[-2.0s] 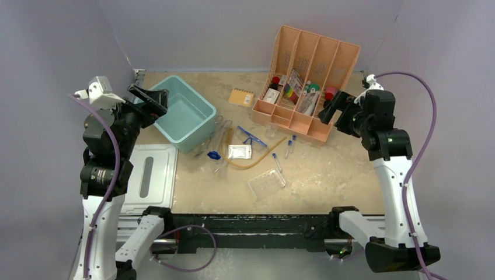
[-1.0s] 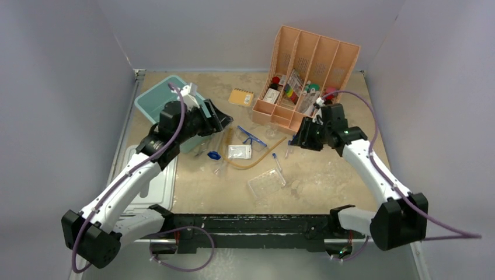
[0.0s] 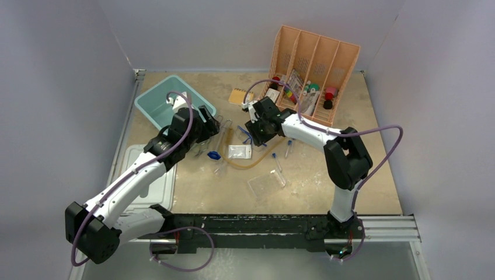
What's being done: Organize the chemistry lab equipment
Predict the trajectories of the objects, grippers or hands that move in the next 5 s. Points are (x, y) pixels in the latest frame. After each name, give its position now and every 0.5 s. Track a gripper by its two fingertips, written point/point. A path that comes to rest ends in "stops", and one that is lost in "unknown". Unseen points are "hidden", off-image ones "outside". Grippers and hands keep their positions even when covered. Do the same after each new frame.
blue safety glasses: (251, 138) (252, 135) (251, 129) (245, 115) (241, 110) (238, 110) (236, 111) (231, 102) (212, 95) (187, 102) (178, 107)
robot's left gripper: (204, 129)/(219, 123) (205, 130)/(219, 123) (211, 128)/(223, 119) (215, 128)/(223, 115) (232, 126)/(233, 108) (237, 127)/(236, 109) (235, 121)/(237, 111) (233, 103)/(237, 97) (201, 95)/(205, 89) (166, 113)/(171, 108) (163, 114)/(168, 108)
robot's right gripper: (256, 143)/(262, 139) (260, 144)/(260, 144) (253, 129)/(253, 129) (247, 112)/(247, 112) (246, 103)/(246, 103) (243, 109)/(243, 109) (244, 115)/(245, 115) (240, 110)/(248, 109) (252, 99)/(266, 98) (259, 101)/(274, 101) (266, 99)/(282, 100)

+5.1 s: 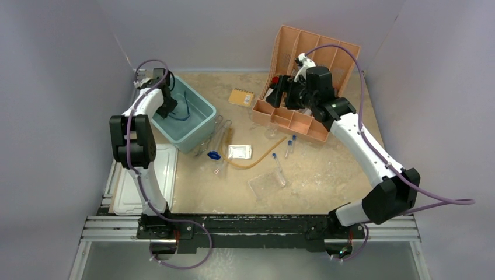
graduated cylinder with blue base: (219, 142) (219, 142) (219, 142) (219, 142) (219, 142) (219, 142) (220, 141) (220, 131) hidden (184, 114) (186, 117)
robot's left gripper: (166, 116)/(171, 111) (178, 111)/(185, 103) (174, 105)/(183, 95) (194, 92)/(206, 85) (219, 132)/(227, 132) (214, 147)/(222, 149) (216, 148)/(220, 149) (220, 136)/(224, 137) (184, 101)/(188, 99) (180, 116)/(184, 114) (187, 127)/(190, 124)
robot's right gripper: (267, 99)/(283, 99) (269, 98)/(286, 99) (271, 100)/(287, 101) (276, 114)/(291, 115) (280, 132)/(290, 134) (281, 132)/(290, 135) (281, 132)/(290, 135) (283, 131)/(292, 134) (282, 130)/(291, 133) (284, 116)/(294, 118) (283, 110)/(294, 112)

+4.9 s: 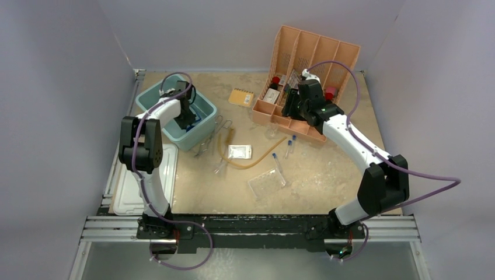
small clear glass dish: (271, 133) (271, 133) (271, 133) (271, 133) hidden hidden hidden hidden hidden hidden (169, 117)
robot's left gripper: (186, 127)/(189, 125) (185, 126)/(195, 120) (182, 107)/(193, 100) (219, 113)/(232, 110) (247, 132)/(262, 132) (266, 126)/(284, 127) (266, 129)/(282, 131) (266, 129)/(279, 132) (223, 91)/(239, 90) (160, 107)/(173, 100) (166, 118)/(176, 110)
robot's right gripper: (284, 111)/(294, 113) (283, 109)/(294, 111) (283, 110)/(294, 112) (273, 123)/(285, 124) (286, 139)/(298, 140) (299, 142)/(312, 144) (300, 138)/(316, 142) (298, 135)/(314, 141) (293, 128)/(309, 135) (285, 123)/(301, 127) (283, 118)/(298, 120)

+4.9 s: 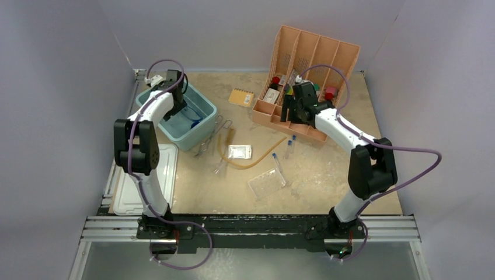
robot's left gripper: (166, 117)/(176, 109) (159, 118)/(167, 108) (155, 113)/(166, 100) (174, 78)/(191, 69) (221, 115)/(231, 115) (216, 135)/(221, 136) (213, 133)/(217, 133) (213, 133)/(216, 133) (217, 130)/(219, 130) (223, 105)/(224, 105) (181, 89)/(183, 89)
robot's right gripper: (283, 118)/(298, 120) (281, 113)/(297, 114) (281, 110)/(297, 111) (275, 110)/(289, 111) (271, 120)/(280, 121) (279, 122)/(285, 122) (281, 123)/(287, 123) (283, 121)/(289, 121) (285, 121)/(291, 121) stops

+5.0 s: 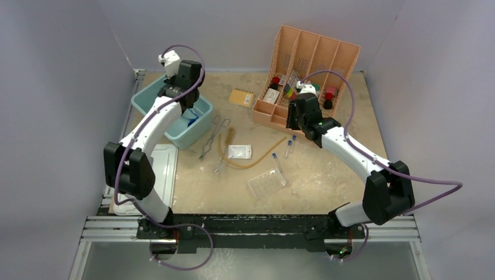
metal crucible tongs: (213, 137) (213, 137) (213, 137) (213, 137) (213, 137) (213, 137) (213, 137) (213, 137) (213, 137) (220, 132) (229, 126)
robot's left gripper: (180, 90)/(181, 89) (180, 111)/(181, 110) (180, 115)/(181, 114) (177, 111)/(185, 106) (214, 91)/(227, 92) (212, 126)/(224, 132) (202, 145)/(207, 148) (200, 152)/(205, 155) (202, 155)/(203, 156) (213, 149)/(214, 149) (237, 140)/(238, 140)
robot's right gripper: (288, 120)/(294, 120) (290, 119)/(296, 119) (291, 119)/(298, 119) (291, 119)/(298, 119) (290, 120)/(299, 120) (287, 120)/(302, 120) (288, 120)/(302, 120) (288, 121)/(302, 121) (288, 121)/(302, 121) (288, 120)/(302, 121) (278, 121)/(291, 121)

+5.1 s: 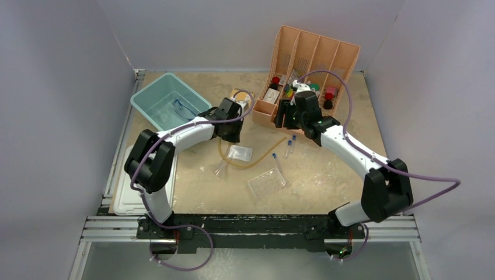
metal crucible tongs: (230, 125) (230, 125) (230, 125) (230, 124) (230, 123) (225, 115) (214, 104) (184, 108) (188, 113) stops
robot's left gripper: (238, 141)/(239, 141) (226, 130)/(236, 130) (221, 123)/(233, 121) (223, 127)/(230, 126) (227, 124)/(229, 124) (228, 109)/(230, 109) (206, 87)/(208, 87) (168, 93)/(170, 92) (180, 108)/(181, 107) (184, 109)/(186, 107) (183, 105)/(192, 100)
robot's right gripper: (275, 120)/(288, 121) (263, 123)/(273, 124) (269, 124)/(279, 126) (274, 124)/(284, 126) (276, 124)/(286, 126) (276, 122)/(286, 124) (275, 120)/(285, 122) (274, 119)/(284, 121) (277, 116)/(287, 117) stops

